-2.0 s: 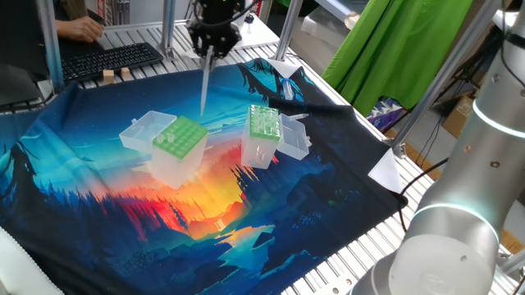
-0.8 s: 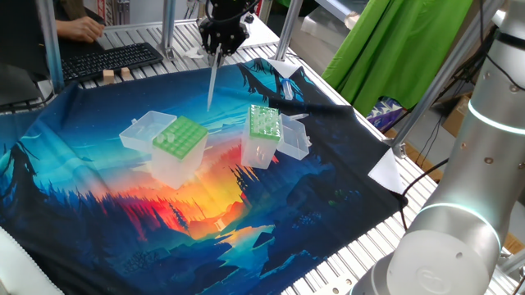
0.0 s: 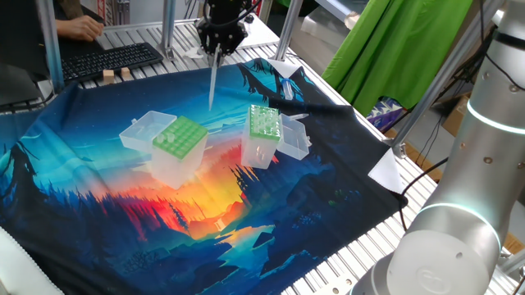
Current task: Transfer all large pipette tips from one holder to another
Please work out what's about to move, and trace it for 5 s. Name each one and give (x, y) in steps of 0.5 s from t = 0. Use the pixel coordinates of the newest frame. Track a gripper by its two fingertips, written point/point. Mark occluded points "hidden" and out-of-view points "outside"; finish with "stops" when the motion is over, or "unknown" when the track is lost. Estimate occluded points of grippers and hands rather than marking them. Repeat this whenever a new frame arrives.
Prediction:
clear large pipette tip: (214, 78) (218, 76) (229, 74) (249, 73) (261, 74) (268, 79) (269, 81) (269, 84) (268, 89) (267, 94) (265, 100)
gripper: (212, 65)/(215, 65) (212, 65)/(216, 66) (224, 60)/(228, 60) (248, 56)/(251, 56) (262, 56)/(265, 56) (269, 61)/(272, 61) (269, 66)/(272, 66) (269, 70)/(272, 70) (269, 73)/(272, 73) (268, 77)/(270, 77) (266, 83)/(269, 83)

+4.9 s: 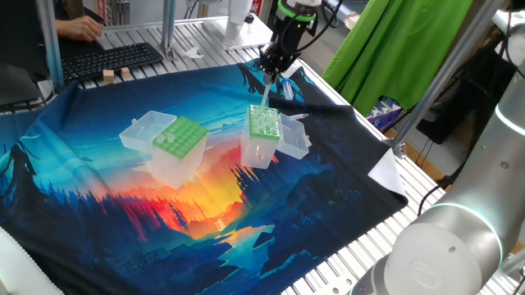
clear large pipette tip: (266, 97) (262, 113) (258, 129) stops
gripper: (266, 83)/(269, 83) (265, 86)/(268, 86) (264, 88)/(270, 87) (263, 89)/(265, 89) (254, 89)/(254, 89) (250, 89)/(250, 89) (253, 94)/(253, 94) (253, 96)/(253, 96) stops

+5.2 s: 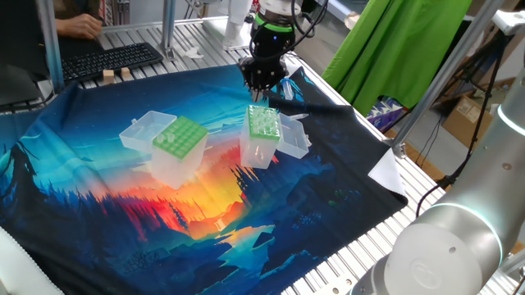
gripper: (254, 101)/(254, 101) (252, 104)/(252, 104) (246, 108)/(246, 108) (235, 110)/(235, 110) (227, 110)/(227, 110) (226, 108)/(226, 108) (227, 108)/(227, 108) (226, 108)/(226, 108) (223, 108)/(223, 108) (195, 106)/(195, 106) (181, 113)/(181, 113)

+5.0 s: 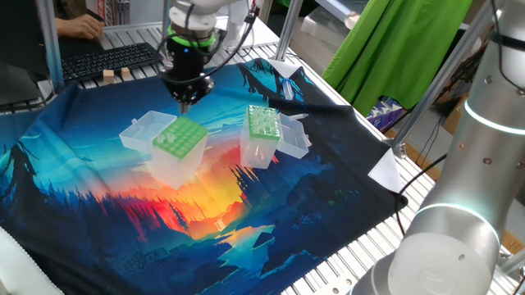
gripper: (183, 112)/(183, 112) (173, 118)/(173, 119) (166, 121)/(174, 125) (165, 120)/(178, 127) (171, 123)/(171, 123) (171, 123)/(171, 123) (171, 124)/(171, 124) (168, 127)/(174, 130) (167, 131)/(181, 138) (167, 134)/(180, 141) (167, 136)/(178, 142)

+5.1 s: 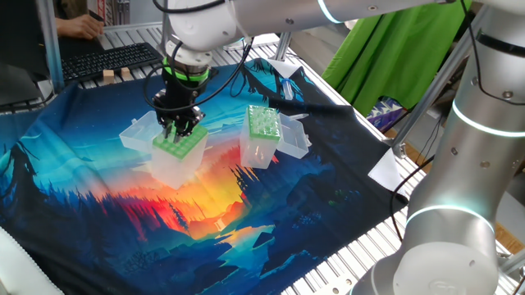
clear large pipette tip: (171, 157) (171, 157) (171, 157) (171, 153) (173, 141) (175, 125) (179, 113) (179, 113) (179, 114) (179, 115) (182, 111)
clear tip holder with green rack: (169, 147) (170, 148) (170, 149) (170, 148) (171, 146) (173, 144) (174, 142) stops
gripper: (169, 137)/(176, 141) (171, 138)/(174, 140) (171, 137)/(174, 139) (171, 129)/(175, 131) (172, 116)/(176, 118) (176, 103)/(180, 105) (179, 100)/(183, 102) stops

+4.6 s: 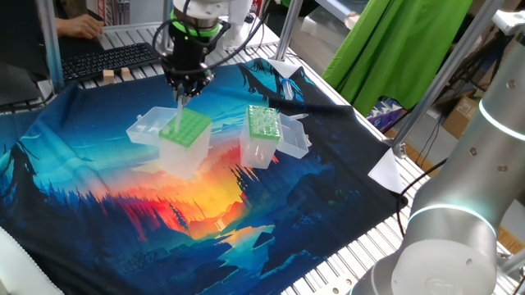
clear large pipette tip: (179, 116) (183, 110) (186, 105) (190, 100) (198, 90) (211, 83) (223, 82) (229, 82) (230, 80) stops
gripper: (179, 100)/(183, 102) (178, 100)/(182, 101) (183, 94)/(187, 96) (190, 84)/(194, 85) (199, 77)/(203, 78) (212, 71)/(217, 72) (225, 70)/(229, 71) (232, 71)/(236, 71) (232, 66)/(236, 66) stops

